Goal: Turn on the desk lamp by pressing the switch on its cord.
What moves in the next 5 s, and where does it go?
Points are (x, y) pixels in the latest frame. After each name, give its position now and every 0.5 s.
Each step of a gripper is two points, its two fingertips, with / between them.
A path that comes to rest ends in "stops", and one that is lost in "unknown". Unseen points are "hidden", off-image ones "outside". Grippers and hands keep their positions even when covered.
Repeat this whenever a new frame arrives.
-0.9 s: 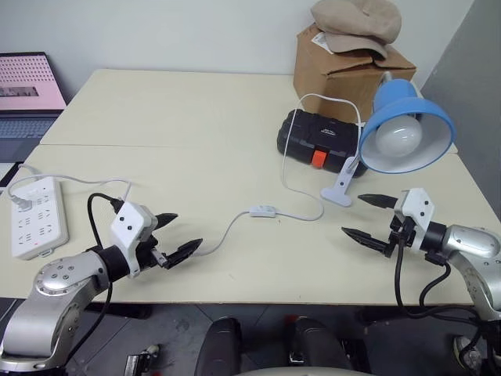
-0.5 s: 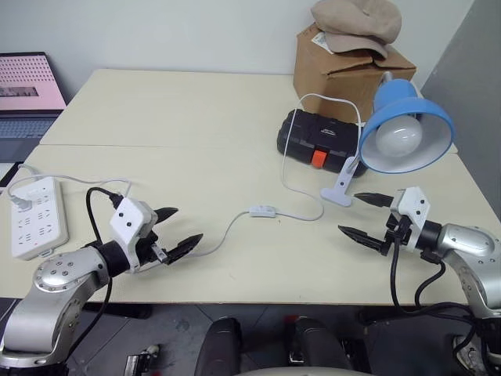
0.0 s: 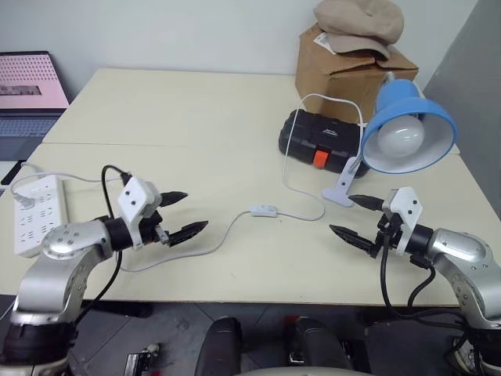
white inline cord switch: (263, 211) (263, 211) (263, 211) (270, 209) (283, 197) (289, 188) (289, 182) stops
left gripper: (188, 194)/(208, 222) (218, 199)/(231, 222) (247, 203)/(254, 222) (264, 204)/(268, 217) (275, 192)/(281, 205) (280, 184)/(288, 196) (281, 179)/(289, 190) stops
right gripper: (348, 197)/(329, 226) (347, 208)/(326, 236) (346, 219)/(323, 246) (335, 218)/(315, 236) (311, 207)/(301, 207) (292, 194)/(287, 181) (292, 187)/(289, 175) (289, 184)/(286, 170) (289, 184)/(285, 171) stops

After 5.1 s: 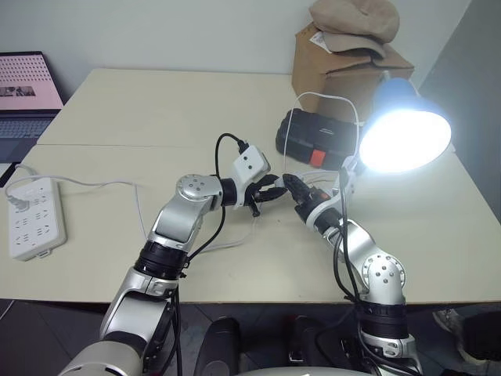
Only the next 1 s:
white inline cord switch: (288, 181) (277, 181) (275, 196)
left gripper: (279, 178)/(287, 189) (268, 179)/(276, 190) (263, 188)/(270, 205)
right gripper: (287, 184)/(283, 175) (300, 215)/(294, 204) (330, 209)/(309, 231)

